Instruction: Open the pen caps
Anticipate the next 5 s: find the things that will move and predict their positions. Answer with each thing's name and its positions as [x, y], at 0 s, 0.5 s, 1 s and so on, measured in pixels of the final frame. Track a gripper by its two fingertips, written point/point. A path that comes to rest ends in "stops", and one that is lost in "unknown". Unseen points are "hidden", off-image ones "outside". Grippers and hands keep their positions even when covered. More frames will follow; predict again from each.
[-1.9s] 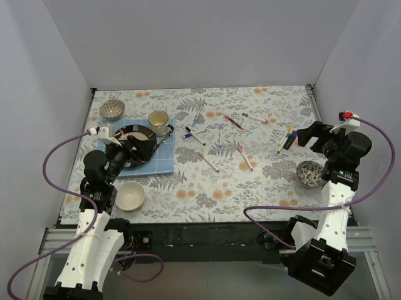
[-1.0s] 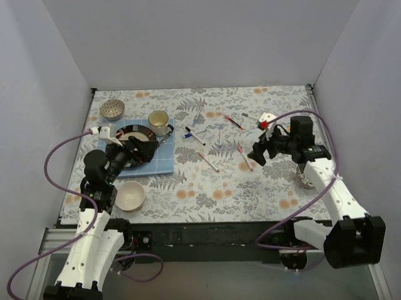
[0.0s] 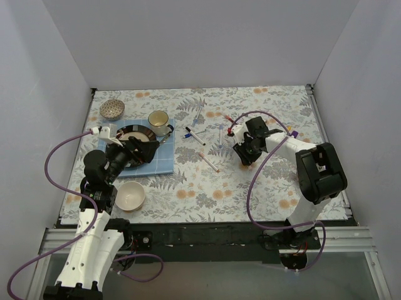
white marker with pink tip: [246, 159] [247, 157] [242, 156] [235, 163] [235, 163] [238, 162] [242, 161] [241, 158] [239, 165] [243, 165] [259, 161]
pink pen cap: hidden [237, 147] [233, 146] [227, 152] hidden hidden hidden hidden hidden hidden hidden
robot's left gripper: [141, 140]/[158, 141] [158, 146]/[168, 144] [201, 160]/[211, 153] [220, 149]/[228, 145] [230, 148]/[233, 147] [232, 146]/[234, 145] [238, 147]/[239, 147] [233, 135]/[235, 135] [215, 117]/[217, 116] [181, 94]/[183, 94] [192, 185]/[195, 185]
robot's right gripper: [243, 163]/[247, 159] [247, 162]/[247, 162] [238, 160]/[238, 160] [234, 162]/[234, 162] [234, 162]/[234, 162] [233, 166]/[234, 158] [232, 163]/[232, 163] [229, 155]/[229, 153] [227, 160]/[227, 159] [234, 165]/[235, 163] [250, 161]/[251, 160]

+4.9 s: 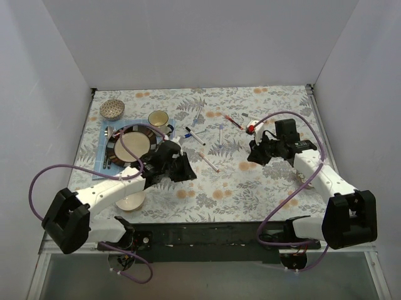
white marker with pink tip: [258, 159] [265, 170] [267, 178] stops
white marker with peach end: [209, 163] [209, 163] [209, 163] [209, 163] [209, 163] [211, 162] [220, 164] [227, 169] [225, 172] stops
peach pen cap: [201, 155] [201, 155] [201, 155] [201, 155] hidden hidden [210, 159] [218, 163] [217, 164] hidden hidden
robot's left gripper: [193, 177]/[195, 176] [180, 194]/[184, 194] [171, 192]/[185, 192] [167, 167]/[190, 167] [159, 162]/[181, 162] [159, 162]/[181, 162] [168, 165]/[187, 165] [198, 179]/[211, 174] [211, 164]/[217, 160] [214, 159]/[218, 157] [217, 158]/[218, 157]
robot's right gripper: [248, 158]/[249, 157] [259, 171]/[260, 170] [265, 181]/[270, 176] [258, 174]/[264, 166] [214, 167]/[221, 156] [213, 167]/[218, 160] [224, 170]/[224, 170] [230, 172]/[230, 172] [227, 174]/[227, 174] stops

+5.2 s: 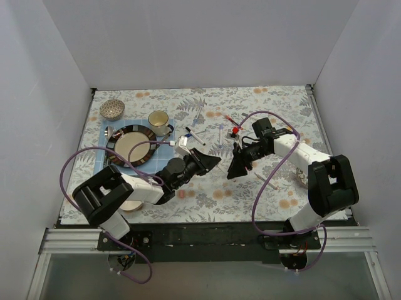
white marker with peach end: [226, 172] [229, 169] [229, 173] [244, 171] [266, 165] [266, 172] stops
robot's left gripper: [219, 158]/[220, 158] [225, 158]/[226, 158] [185, 111]/[186, 110] [180, 133]/[181, 132] [182, 180]/[184, 180] [179, 185]/[182, 185] [179, 187]/[182, 187] [178, 186]/[183, 186] [174, 184]/[186, 183] [168, 156]/[190, 160] [146, 152]/[170, 155]
robot's right gripper: [226, 177]/[227, 172] [225, 177]/[225, 176] [221, 179]/[221, 178] [236, 165]/[237, 164] [264, 165]/[265, 163] [265, 173]/[267, 171] [264, 175]/[269, 170] [264, 174]/[269, 170] [263, 172]/[268, 167] [239, 166]/[244, 155] [200, 148]/[207, 139]

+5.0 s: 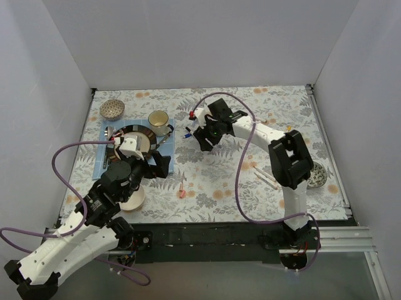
white marker with black tip: [196, 137] hidden hidden hidden [222, 159] [220, 165] [219, 166] [220, 167] [222, 169] [222, 170] [229, 169]
black pen cap: [188, 129] [188, 129] [196, 136] [204, 144] [212, 151] hidden hidden hidden hidden hidden hidden
robot's left gripper: [147, 152]/[170, 156] [144, 151]/[168, 153] [144, 151]/[167, 153] [163, 160]/[181, 159] [191, 160]/[200, 159] [205, 151]/[213, 151] [213, 151]/[217, 152] [214, 150]/[215, 151] [220, 154]/[222, 155] [216, 149]/[218, 150] [177, 102]/[178, 102]
robot's right gripper: [202, 149]/[208, 139] [198, 143]/[205, 135] [201, 140]/[201, 140] [207, 142]/[207, 142] [226, 163]/[226, 163] [222, 168]/[222, 168] [221, 168]/[221, 168] [220, 169]/[220, 169] [220, 175]/[218, 168] [214, 169]/[214, 168] [218, 173]/[218, 172]

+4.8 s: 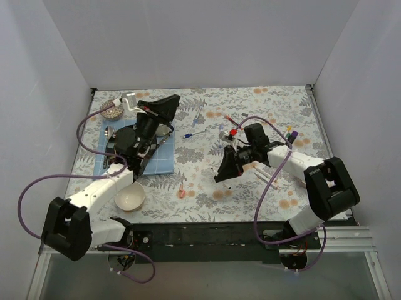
white marker with black tip: [221, 178] [239, 159] [260, 162] [267, 164] [269, 166] [272, 174] stops
robot's left gripper: [178, 96]/[180, 96] [185, 141]/[187, 141] [188, 185]/[190, 185] [186, 186]/[190, 186] [184, 183]/[191, 184] [174, 163]/[196, 165] [164, 159]/[187, 163] [156, 156]/[180, 160] stops
robot's right gripper: [214, 178]/[214, 178] [233, 157]/[233, 156] [257, 158]/[257, 158] [264, 162]/[264, 161] [265, 163]/[266, 162] [266, 173]/[269, 170] [267, 172]/[272, 168] [280, 137]/[291, 135] [288, 139]/[300, 141] [287, 143]/[299, 144] [289, 144]/[298, 145]

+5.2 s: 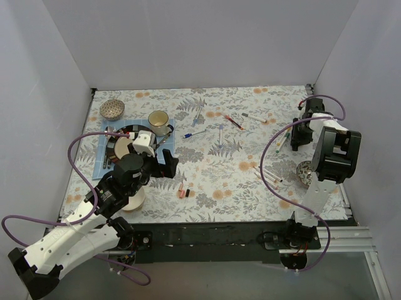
black highlighter with purple tip: [294, 142] [297, 139] [256, 148] [242, 157] [243, 159] [243, 163] [244, 168] [241, 167] [238, 167] [244, 162] [256, 154]
purple highlighter cap: hidden [295, 129] [250, 137] [235, 146] hidden hidden hidden hidden hidden hidden [187, 182]
robot's left gripper: [155, 154]/[178, 158] [165, 156]/[186, 161] [202, 169]/[214, 167] [226, 149]/[237, 146] [232, 146]/[237, 145] [237, 150]/[240, 150] [244, 151]/[246, 153] [238, 148]/[240, 149] [197, 90]/[199, 92] [193, 125]/[195, 125] [190, 176]/[193, 177]
robot's right gripper: [293, 144]/[298, 145] [294, 141]/[300, 141] [254, 151]/[256, 148] [240, 159]/[242, 156] [240, 161]/[242, 157] [238, 164]/[240, 156] [234, 169]/[233, 163] [229, 172]/[228, 170] [225, 177]/[224, 175] [239, 165]/[240, 162] [256, 158]/[258, 156]

